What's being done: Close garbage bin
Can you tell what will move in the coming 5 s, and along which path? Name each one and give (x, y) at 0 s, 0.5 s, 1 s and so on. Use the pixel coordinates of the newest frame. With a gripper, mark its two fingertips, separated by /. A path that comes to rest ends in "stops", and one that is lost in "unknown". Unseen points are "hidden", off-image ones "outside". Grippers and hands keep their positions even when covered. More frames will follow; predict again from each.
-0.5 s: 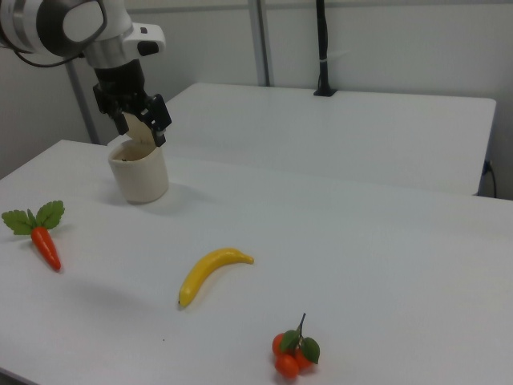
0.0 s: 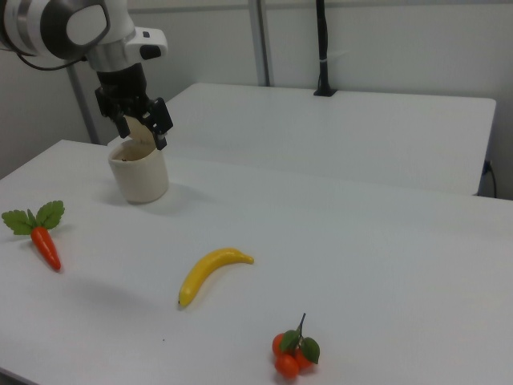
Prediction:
gripper: (162, 147)/(129, 136) (163, 151)/(131, 142) (156, 153)/(140, 150) (146, 153)/(144, 153) (146, 154)/(145, 154) (155, 127)/(155, 127) (150, 107)/(149, 107) (143, 95)/(143, 95) (142, 92)/(142, 92) (147, 103)/(147, 103) (149, 111)/(149, 111)

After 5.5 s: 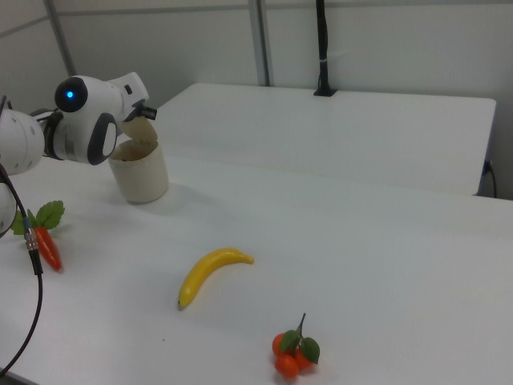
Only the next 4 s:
gripper: (147, 112)/(147, 112) (149, 126)/(148, 126) (139, 127)/(138, 127) (133, 144)/(133, 144) (133, 152)/(133, 152) (133, 153)/(133, 153) (133, 152)/(133, 152) (131, 139)/(126, 137) (133, 145)/(105, 134)

